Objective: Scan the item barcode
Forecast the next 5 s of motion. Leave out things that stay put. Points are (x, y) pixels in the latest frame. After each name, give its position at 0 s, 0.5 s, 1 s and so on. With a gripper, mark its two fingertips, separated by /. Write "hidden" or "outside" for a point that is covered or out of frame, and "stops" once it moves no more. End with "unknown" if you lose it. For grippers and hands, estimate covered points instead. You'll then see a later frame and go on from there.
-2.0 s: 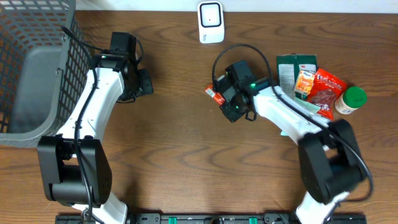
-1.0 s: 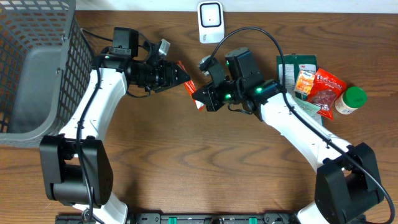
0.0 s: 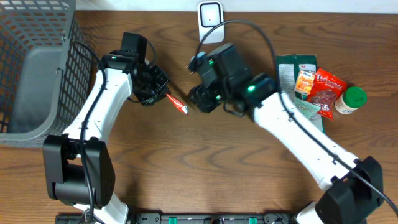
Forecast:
red stick packet: (173, 101) (171, 102) (171, 103) (172, 100) (173, 96) (179, 68) (193, 20) (205, 13) (208, 22) (218, 23) (231, 20)
robot's left gripper: (168, 94)/(168, 93) (167, 101)/(168, 100) (168, 101)/(168, 100) (168, 101)/(168, 100) (165, 95)/(174, 80) (127, 70)/(138, 53) (105, 77)/(121, 56) stops
robot's right gripper: (188, 99)/(200, 90) (181, 112)/(194, 99) (181, 116)/(192, 104) (185, 113)/(189, 109) (184, 111)/(184, 111) (193, 86)/(193, 86) (203, 24)/(203, 24) (212, 20)/(212, 20) (209, 40)/(209, 40) (212, 34)/(212, 34) (271, 61)/(271, 61)

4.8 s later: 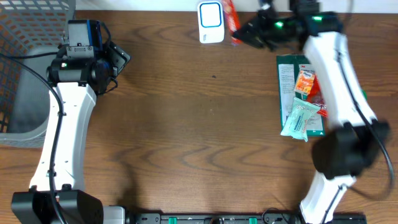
red stick packet: (231, 20) hidden (305, 93) stops
robot's right gripper: (235, 36)/(235, 36) (308, 78)/(308, 78) (309, 94)/(317, 93) (289, 91)/(321, 86) (277, 92)/(308, 88) (277, 92)/(307, 89) (277, 92)/(307, 88) (284, 74)/(320, 70) (319, 89)/(369, 85) (337, 147)/(388, 146) (324, 124)/(369, 126)

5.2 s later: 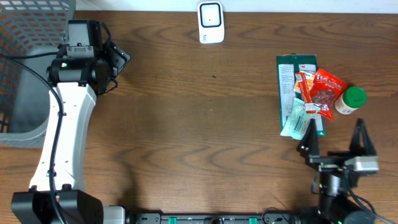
robot's left gripper: (103, 78)/(119, 56) (103, 78)/(119, 56) (103, 78)/(119, 56) (103, 78)/(119, 56) (84, 73)/(101, 47) (26, 156)/(53, 145) (31, 196)/(60, 189) (38, 132)/(64, 134) (83, 122)/(103, 116) (98, 130)/(120, 122) (102, 129)/(128, 125)
robot's right gripper: (314, 119)/(356, 118) (289, 124)/(321, 125) (285, 126)/(317, 127) stops

